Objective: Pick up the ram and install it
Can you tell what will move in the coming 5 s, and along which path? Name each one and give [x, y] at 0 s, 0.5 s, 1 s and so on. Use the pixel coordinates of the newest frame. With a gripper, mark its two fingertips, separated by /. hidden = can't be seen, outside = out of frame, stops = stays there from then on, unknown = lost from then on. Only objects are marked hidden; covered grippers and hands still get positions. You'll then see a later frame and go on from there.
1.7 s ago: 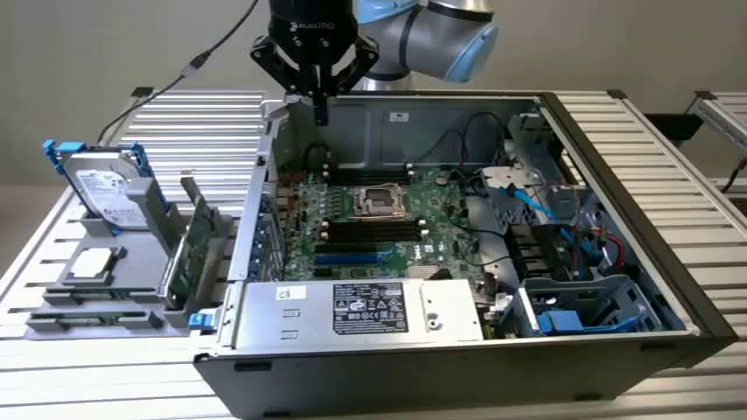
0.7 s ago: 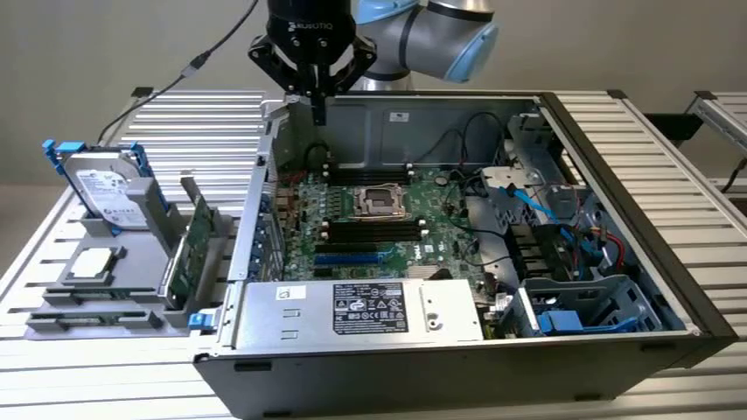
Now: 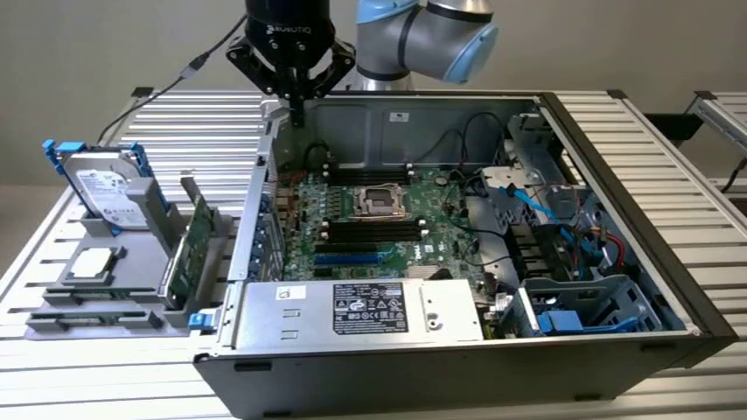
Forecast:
gripper: [294, 124]/[293, 124] [274, 129]/[274, 129] [259, 135]/[258, 135] [254, 141]/[254, 141] [247, 145]/[246, 145] [231, 148]/[230, 148] [212, 152]/[212, 152] [190, 155]/[190, 155] [170, 158]/[170, 158] [152, 161]/[152, 161] [134, 165]/[133, 165]

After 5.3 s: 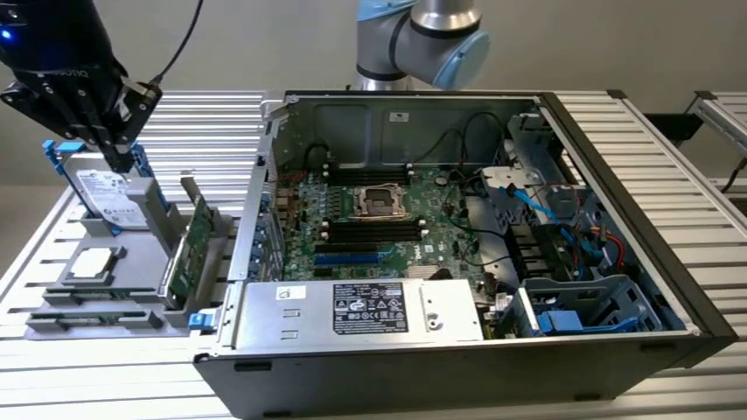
gripper: [123, 168]/[122, 168] [104, 172]/[103, 172] [90, 177]/[90, 177] [78, 184]/[77, 184] [63, 191]/[62, 191] [47, 197]/[46, 197] [43, 197]/[42, 197] stops

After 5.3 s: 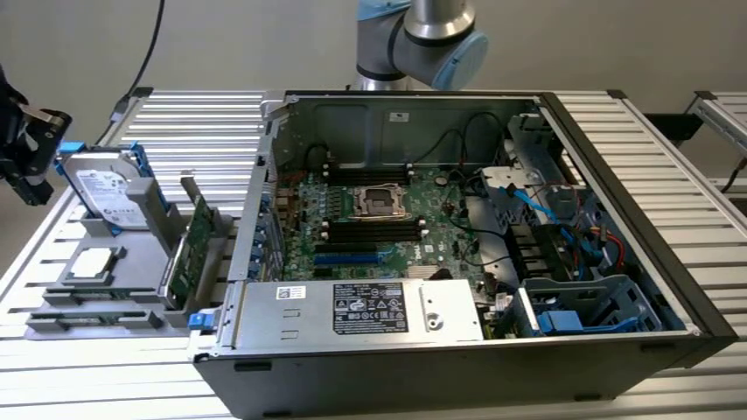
gripper: [40, 200]/[40, 200] [40, 200]/[39, 200] [40, 202]/[39, 202] [40, 203]/[39, 204] [40, 205]/[40, 206] [41, 208]/[41, 208] [42, 210]/[42, 210] [43, 212]/[42, 212] [44, 214]/[43, 214] stops

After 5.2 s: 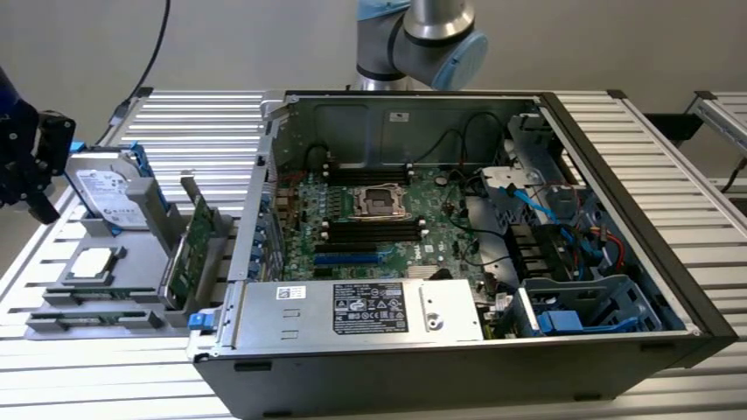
gripper: [47, 219]/[46, 220] [48, 221]/[47, 222] [49, 223]/[48, 224] [50, 225]/[50, 226] [52, 227]/[51, 228] [53, 229]/[53, 229] [55, 227]/[50, 233] [59, 225]/[48, 240] [58, 231]/[47, 246] [60, 237]/[49, 251] [63, 243]/[53, 257]

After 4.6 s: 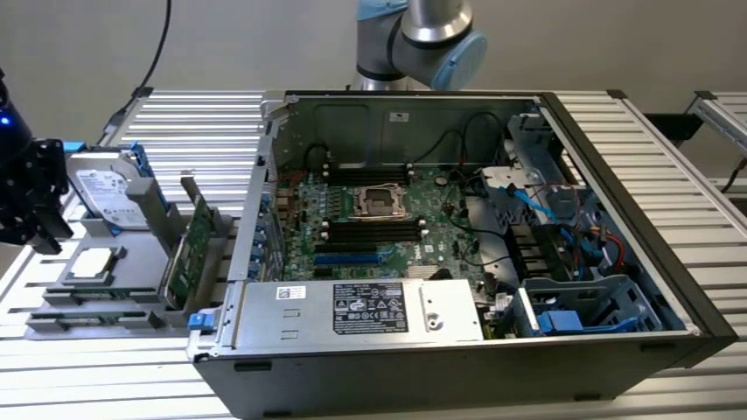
gripper: [60, 238]/[50, 253] [64, 244]/[54, 258] [67, 250]/[57, 265] [68, 260]/[59, 274] [70, 270]/[61, 286] [71, 282]/[63, 297] [74, 288]/[66, 304] [78, 293]/[71, 308] [83, 297]/[75, 312] [88, 301]/[81, 316] [93, 304]/[87, 319]

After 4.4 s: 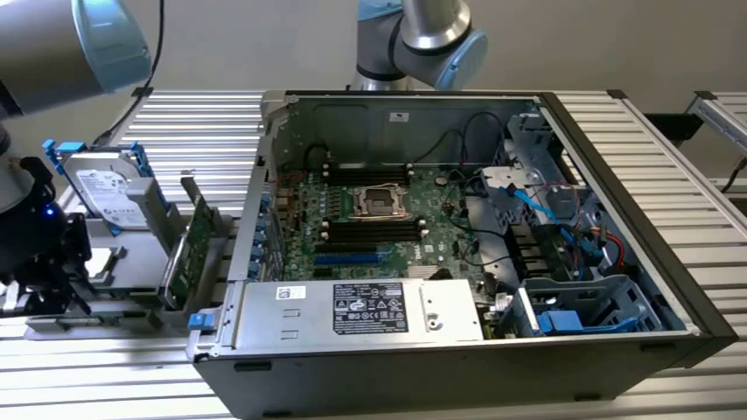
gripper: [86, 300]/[80, 315] [92, 304]/[86, 319] [97, 308]/[90, 322] [100, 311]/[94, 326] [102, 313]/[96, 328] [100, 319]/[98, 322] stops

